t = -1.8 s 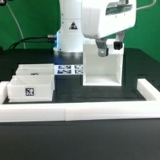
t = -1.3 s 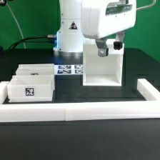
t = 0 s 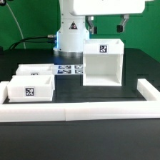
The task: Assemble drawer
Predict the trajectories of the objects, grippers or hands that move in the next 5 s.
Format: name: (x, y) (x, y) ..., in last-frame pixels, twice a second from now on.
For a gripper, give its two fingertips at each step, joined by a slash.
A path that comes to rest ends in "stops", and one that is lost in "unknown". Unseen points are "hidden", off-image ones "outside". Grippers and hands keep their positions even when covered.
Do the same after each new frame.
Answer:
white drawer housing: (103, 62) (103, 62) (103, 62) (103, 62) (103, 62) (102, 64) (106, 71) (112, 77) (115, 79) (112, 77) (112, 75)
gripper: (96, 33)/(118, 32) (108, 37)/(131, 37) (110, 47)/(132, 46) (117, 47)/(124, 47) (120, 47)/(121, 47) (117, 48)/(119, 48) (123, 54)/(124, 53) (132, 59)/(134, 59) (135, 59)/(136, 59) (138, 58)/(140, 58) (134, 57)/(136, 57)

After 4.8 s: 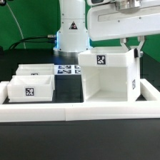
white drawer housing: (110, 76) (114, 75) (120, 74) (125, 74) (127, 76) (130, 78) stops
gripper: (134, 57)/(136, 57) (134, 59)/(135, 59) (138, 58)/(139, 58) (135, 59)/(136, 60) (142, 64)/(142, 64) (145, 67)/(145, 67) (147, 67)/(148, 68) (146, 67)/(150, 69) (142, 65)/(155, 70) (129, 50)/(148, 51) (123, 43)/(145, 40)

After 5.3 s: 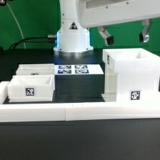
gripper: (114, 44)/(142, 42) (80, 48)/(109, 43) (78, 49)/(106, 44) (51, 54)/(78, 51) (49, 55)/(76, 53) (41, 65)/(67, 63) (39, 79)/(64, 78) (39, 89)/(63, 88) (40, 90)/(64, 89) (50, 89)/(54, 89) (51, 89)/(53, 89)

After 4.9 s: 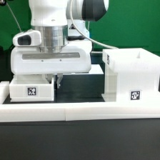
white drawer with knob: (33, 88) (33, 88) (43, 82) (45, 83) (51, 84) (57, 85) (67, 86) (73, 88) (76, 89) (81, 90) (85, 90)
gripper: (51, 89)/(53, 89) (51, 89)/(53, 89) (59, 81)/(61, 81) (58, 82)/(60, 81) (63, 82)/(64, 82) (60, 82)/(61, 82) (61, 83)/(61, 82) (59, 84)/(59, 83) (66, 87)/(66, 86) (67, 88)/(67, 88) (74, 90)/(74, 89)

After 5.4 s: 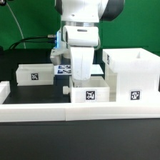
white drawer with knob: (89, 91) (88, 91) (86, 92) (89, 93) (92, 93) (96, 94) (99, 94) (101, 94) stops
gripper: (77, 90)/(76, 89) (76, 89)/(76, 89) (74, 89)/(74, 89) (79, 90)/(79, 89) (82, 90)/(82, 90) (84, 92)/(84, 91) (87, 92)/(87, 91) (91, 91)/(90, 91) (91, 90)/(90, 83) (85, 78)/(84, 70) (59, 80)/(59, 71)

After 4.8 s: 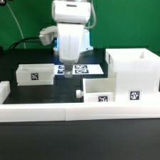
white drawer with knob: (102, 94) (102, 94) (102, 94) (106, 93) (106, 94) (106, 94) (105, 94) (106, 94) (106, 94) (109, 94) (122, 94)
gripper: (68, 76)/(68, 68) (54, 90)/(53, 80) (65, 99)/(65, 88) (77, 99)/(78, 87) (77, 100)/(80, 87) (75, 99)/(75, 87) (81, 97)/(81, 85) (83, 97)/(83, 85) (82, 97)/(83, 85) (84, 98)/(80, 86) (101, 98)/(96, 86)

